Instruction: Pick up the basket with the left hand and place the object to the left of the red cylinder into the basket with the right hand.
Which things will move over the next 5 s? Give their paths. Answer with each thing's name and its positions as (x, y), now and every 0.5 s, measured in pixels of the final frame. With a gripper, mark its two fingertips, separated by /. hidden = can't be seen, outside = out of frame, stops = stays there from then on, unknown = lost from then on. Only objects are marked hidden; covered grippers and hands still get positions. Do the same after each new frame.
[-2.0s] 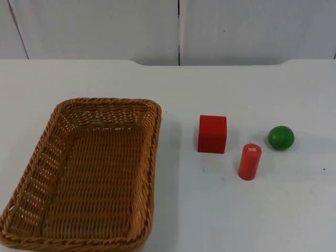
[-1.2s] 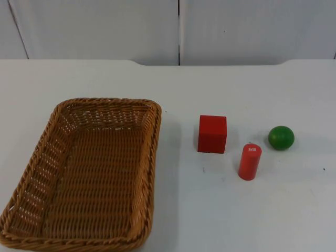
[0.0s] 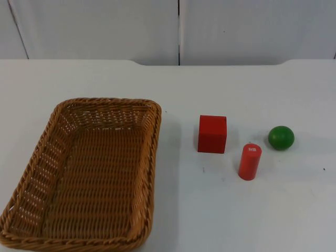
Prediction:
left gripper: outside outside outside outside outside outside (8, 115)/(0, 117) (31, 134)/(0, 136) (54, 148)/(2, 150) (69, 167)/(16, 169) (69, 177)/(19, 175)

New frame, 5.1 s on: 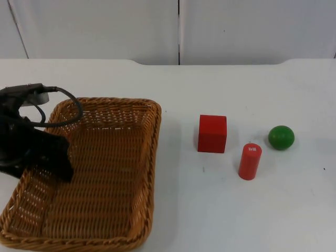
brown wicker basket: (88, 173) (91, 171) (91, 154) (86, 137) (81, 141) (77, 144) (73, 145) (72, 143) (72, 139) (72, 135) (72, 134)
left gripper: (69, 178)/(19, 175) (60, 171)/(38, 169) (58, 153)/(37, 152) (49, 137)/(27, 136) (43, 140)/(20, 139) (39, 141)/(17, 139) (37, 141)/(15, 140) (36, 139)/(15, 137) (36, 136)/(15, 135) (36, 132)/(15, 132) (36, 132)/(15, 132)
right gripper: outside outside outside outside outside outside outside outside outside (242, 70)/(254, 37) (231, 92)/(242, 58)

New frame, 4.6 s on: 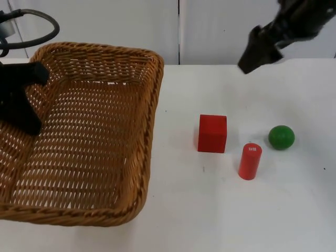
red cube: (212, 134) (212, 134) (212, 134) (212, 134) (213, 133) (223, 80) (235, 15) (247, 4) (226, 9) (190, 28) (152, 52)
right gripper: (242, 70)/(254, 37) (228, 98)/(239, 63) (213, 126)/(225, 90) (199, 154)/(211, 117) (205, 147)/(215, 120) (216, 92)/(225, 73) (227, 25)/(238, 12) (237, 15)/(249, 0) (214, 20)/(228, 0) (177, 41)/(191, 18) (138, 66)/(153, 40)

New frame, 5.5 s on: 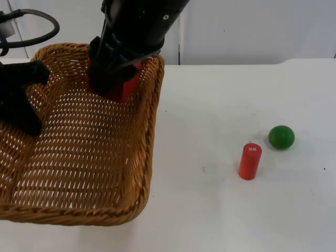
brown wicker basket: (73, 134) (73, 134) (73, 136) (72, 137) (72, 137) (72, 137) (72, 141) (85, 144) (96, 155) (98, 161) (100, 159)
red cube: (114, 76) (115, 104) (117, 110) (118, 113) (118, 113) (118, 113) (118, 118) (126, 123) (133, 135) (135, 142) (136, 141)
left gripper: (38, 133)/(16, 132) (38, 133)/(16, 133) (37, 134)/(16, 133) (36, 134)/(15, 133) (36, 134)/(15, 133) (36, 134)/(15, 133) (38, 137)/(16, 136) (53, 143)/(32, 142) (66, 155)/(47, 153) (71, 161)/(52, 159) (73, 160)/(52, 158)
right gripper: (98, 91)/(114, 62) (97, 116)/(115, 86) (92, 80)/(111, 47) (88, 31)/(107, 0) outside outside outside outside outside outside outside

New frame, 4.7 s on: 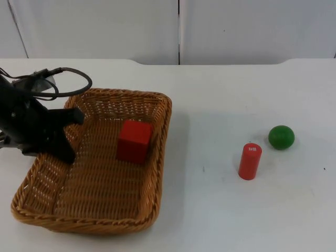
left gripper: (71, 161)/(52, 159) (76, 155)/(49, 155) (79, 118)/(32, 128) (43, 46)/(0, 56) outside outside outside outside outside outside outside

